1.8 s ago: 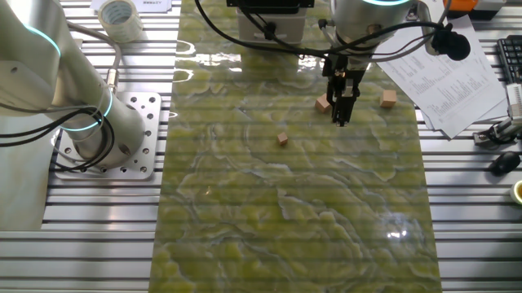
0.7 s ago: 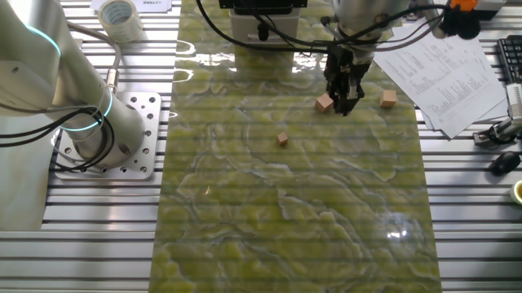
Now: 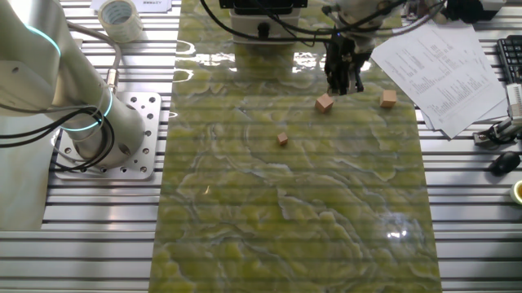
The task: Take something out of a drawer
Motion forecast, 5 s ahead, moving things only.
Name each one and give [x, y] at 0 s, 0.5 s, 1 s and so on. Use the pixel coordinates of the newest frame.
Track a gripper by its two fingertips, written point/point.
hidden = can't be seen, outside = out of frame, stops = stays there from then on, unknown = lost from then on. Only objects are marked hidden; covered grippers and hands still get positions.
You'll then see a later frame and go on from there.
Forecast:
white drawer with black handle: [263, 2] [268, 2] [275, 2] [283, 2] [290, 2] [297, 2] [297, 2] [290, 2] [284, 2] [278, 2] [268, 3]
small white drawer cabinet: [264, 18] [269, 18] [275, 18] [282, 18] [288, 18] [294, 17] [294, 17] [289, 17] [283, 17] [277, 17] [269, 18]
gripper: [332, 94]/[332, 94] [328, 86]/[328, 86] [321, 73]/[321, 73] [319, 67]/[319, 67] [320, 68]/[320, 68] [316, 59]/[316, 59] [311, 37]/[311, 37] [310, 26]/[311, 33] [318, 36]/[319, 44] stops

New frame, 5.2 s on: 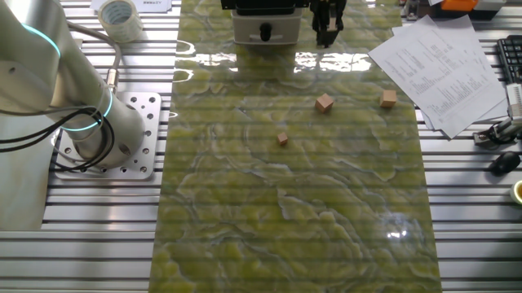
white drawer with black handle: [265, 3] [265, 3] [272, 3] [279, 3] [285, 3] [293, 2] [296, 3] [296, 6] [289, 13] [281, 17] [274, 19]
small white drawer cabinet: [267, 18] [267, 18] [272, 18] [278, 18] [284, 17] [292, 16] [294, 16] [292, 16] [287, 16] [280, 15] [274, 15]
gripper: [318, 32]/[320, 47] [315, 26]/[316, 42] [298, 10]/[300, 33] [297, 9]/[299, 32] [295, 10]/[296, 32] [297, 12]/[298, 35] [299, 15]/[299, 37] [300, 24]/[301, 46] [301, 41]/[304, 64] [300, 49]/[304, 72] [298, 28]/[303, 53]

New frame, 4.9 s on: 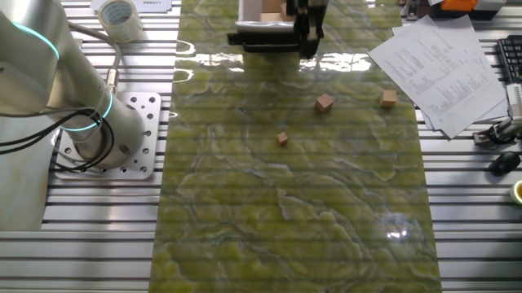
white drawer with black handle: [275, 20] [273, 19] [273, 19] [276, 19] [278, 19] [284, 19] [294, 19] [305, 19] [306, 19] [310, 19] [312, 20]
small white drawer cabinet: [275, 15] [273, 15] [273, 15] [275, 15] [278, 15] [282, 15] [290, 15] [299, 15] [299, 15] [302, 15] [303, 15]
wooden cube: [290, 11] [287, 11] [288, 11] [291, 11] [294, 11] [298, 11] [308, 11] [319, 10] [323, 10] [330, 10] [329, 10]
gripper: [298, 31]/[303, 55] [294, 8]/[298, 34] outside/[304, 8] outside/[298, 12] [287, 3]/[292, 18] [290, 5]/[295, 20] [298, 6]/[303, 20] [305, 14]/[308, 22] [312, 10]/[315, 17] outside/[316, 14] outside/[324, 17]

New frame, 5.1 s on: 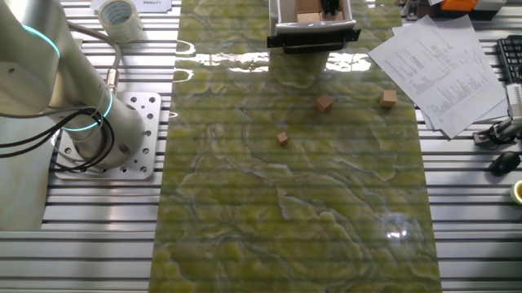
white drawer with black handle: [312, 20] [308, 20] [300, 20] [297, 20] [292, 20] [293, 19] [296, 19] [297, 18] [292, 17] [286, 16] [283, 15]
small white drawer cabinet: [303, 15] [301, 15] [294, 15] [292, 15] [288, 15] [289, 15] [292, 14] [294, 14] [289, 13] [284, 12] [282, 11]
wooden cube: [329, 10] [328, 9] [320, 9] [316, 10] [311, 10] [310, 10] [312, 8] [318, 4] [318, 22] [318, 39] [317, 57]
gripper: outside/[325, 18] outside/[333, 17] outside/[332, 14] [314, 2]/[316, 17] [315, 1]/[315, 16] [308, 8]/[308, 23] [309, 4]/[308, 16] outside/[317, 2] outside/[316, 6] [311, 28]/[315, 38] [316, 54]/[320, 64]

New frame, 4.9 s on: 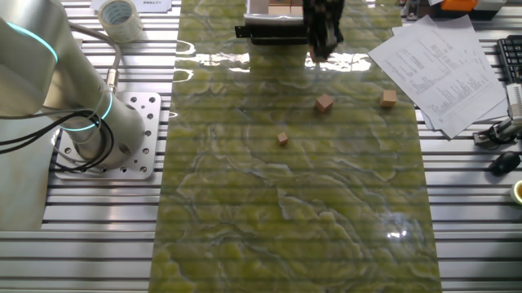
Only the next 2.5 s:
white drawer with black handle: [281, 15] [287, 15] [293, 15] stops
small white drawer cabinet: [281, 11] [286, 11] [290, 11] stops
wooden cube: [318, 53] [312, 74] [306, 95] [289, 112] [264, 125] [264, 125]
gripper: [314, 49]/[318, 59] [312, 73]/[316, 82] stops

